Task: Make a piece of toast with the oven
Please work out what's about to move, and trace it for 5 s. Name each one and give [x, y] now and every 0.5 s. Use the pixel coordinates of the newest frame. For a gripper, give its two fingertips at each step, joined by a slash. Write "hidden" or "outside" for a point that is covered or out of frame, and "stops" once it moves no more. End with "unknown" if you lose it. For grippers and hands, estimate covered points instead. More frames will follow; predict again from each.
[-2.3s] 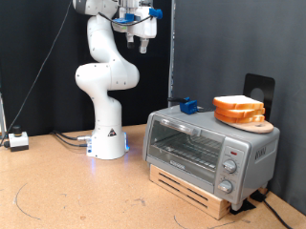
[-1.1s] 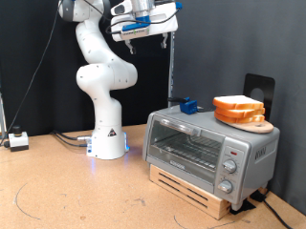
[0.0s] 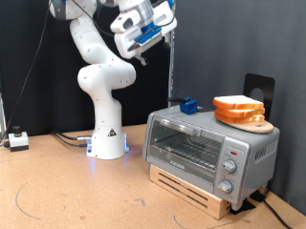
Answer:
glass oven door with grey handle: [183, 148] [183, 148] [183, 148] [183, 148] [183, 148] [183, 148] [183, 148] [183, 149] [180, 150] [174, 157] [169, 168]
gripper: [147, 63]/[167, 49] [152, 70]/[168, 54] [150, 85]/[168, 70] [145, 96]/[163, 81] [151, 97]/[167, 81] [147, 117]/[165, 103] [146, 130]/[163, 116] [149, 134]/[166, 120] [140, 137]/[159, 124] [124, 148]/[147, 136] [113, 164]/[138, 153]

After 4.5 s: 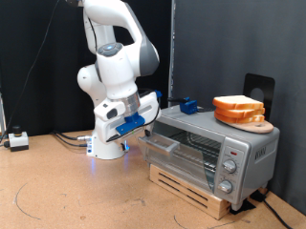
glass oven door with grey handle: [174, 157] [169, 168] [167, 175] [166, 179] [165, 183] [163, 187] [161, 192] stops
gripper: [124, 148]/[147, 136] [113, 164]/[138, 153] [108, 178]/[133, 167] [108, 186]/[132, 173] [109, 196]/[134, 184] [112, 207]/[138, 195] [101, 211]/[127, 200] [89, 209]/[117, 197] [97, 198]/[120, 180] [93, 173]/[112, 150] [89, 154]/[107, 132]

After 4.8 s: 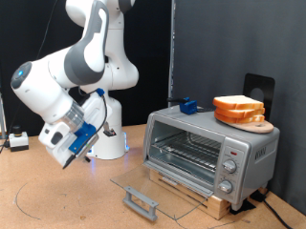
gripper: [89, 159]/[108, 137] [99, 148]/[114, 124] [121, 126]/[125, 101] [131, 114]/[129, 92] [153, 97]/[139, 83] [165, 85]/[147, 76] [171, 79]/[152, 72] [175, 81]/[160, 74] [180, 86]/[163, 79] [183, 88]/[167, 81] [188, 96]/[172, 90]

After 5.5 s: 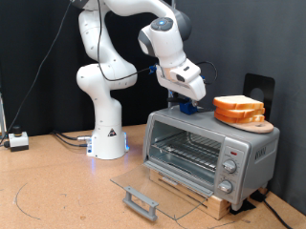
black-handled spatula with blue grip block: [188, 105] [188, 105] [188, 105] [188, 106] [187, 106] [185, 100] [183, 93] [174, 95] [155, 99] [139, 103] [140, 102]
gripper: [193, 104]/[177, 97] [196, 109]/[180, 102] [198, 110]/[182, 104] [198, 110]/[183, 104] [194, 108]/[185, 105] [194, 107]/[185, 104] [190, 94]/[181, 92] [182, 97]/[173, 94] [163, 101]/[157, 99] [138, 106]/[136, 103] [142, 107]/[139, 103]

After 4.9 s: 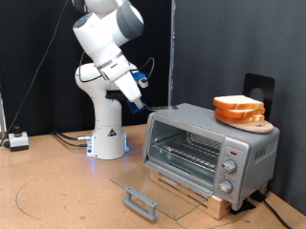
black-handled spatula with blue grip block: [138, 103] [149, 100] [163, 98] [173, 98] [179, 99] [181, 98] [184, 103] [191, 107] [198, 103] [205, 99] [209, 104]
slice of white bread with orange crust: [238, 103] [238, 103] [238, 103] [238, 103] [238, 102] [239, 102] [241, 103] [244, 104] [247, 103] [250, 103] [253, 101]
gripper: [140, 107]/[138, 103] [152, 104]/[147, 100] [167, 101]/[162, 98] [177, 102]/[172, 98] [183, 102]/[178, 98] [184, 101]/[179, 97] [186, 107]/[182, 104] [194, 110]/[189, 107] [202, 105]/[197, 103] [208, 102]/[202, 100] [211, 106]/[206, 103]

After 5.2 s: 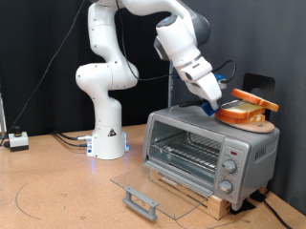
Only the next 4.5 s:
black-handled spatula with blue grip block: [211, 106] [214, 107] [213, 107] [204, 106] [194, 105] [183, 106] [179, 112] [187, 122] [201, 128] [212, 130]
slice of white bread with orange crust: [255, 100] [257, 100] [258, 103] [257, 111] stops
gripper: [214, 108]/[209, 105] [220, 110]/[214, 107] [217, 110]/[211, 108] [207, 109]/[201, 106] [197, 108]/[191, 105] [186, 108]/[180, 105] [180, 115]/[176, 112] [188, 126]/[184, 123] [204, 133]/[198, 129] [214, 134]/[208, 131]

